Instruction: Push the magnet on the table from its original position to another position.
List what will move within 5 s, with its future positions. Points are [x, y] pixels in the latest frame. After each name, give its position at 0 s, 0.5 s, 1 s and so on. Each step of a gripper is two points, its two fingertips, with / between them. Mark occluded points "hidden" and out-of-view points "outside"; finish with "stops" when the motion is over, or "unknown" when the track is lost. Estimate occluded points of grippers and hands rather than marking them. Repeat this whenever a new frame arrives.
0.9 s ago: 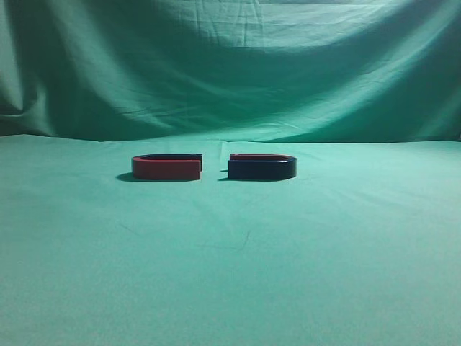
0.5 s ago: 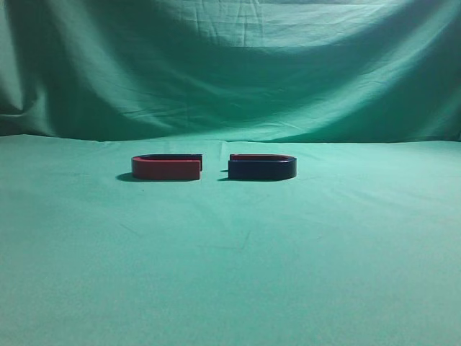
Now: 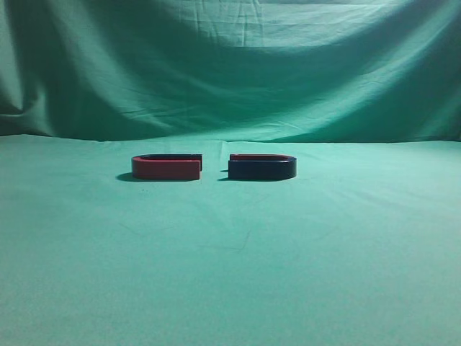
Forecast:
red and dark blue horseshoe magnet: [262, 167] [262, 167] [262, 167] [262, 167] [262, 167] [262, 167] [262, 167] [262, 167] [249, 167] [235, 167] [234, 167]
robot's right gripper: outside outside outside outside outside outside [384, 92]/[384, 92] [330, 144]/[330, 144] [309, 169]/[309, 169] [274, 167]/[274, 167] [274, 61]/[274, 61]

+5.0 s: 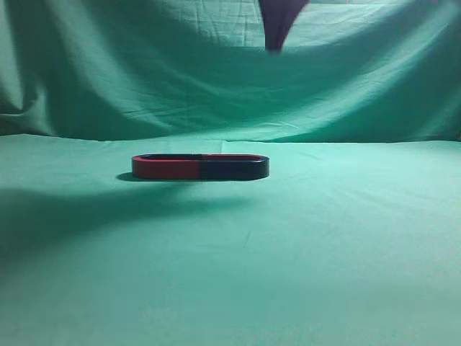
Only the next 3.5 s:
robot's right gripper: [275, 44]/[275, 44] outside outside stops

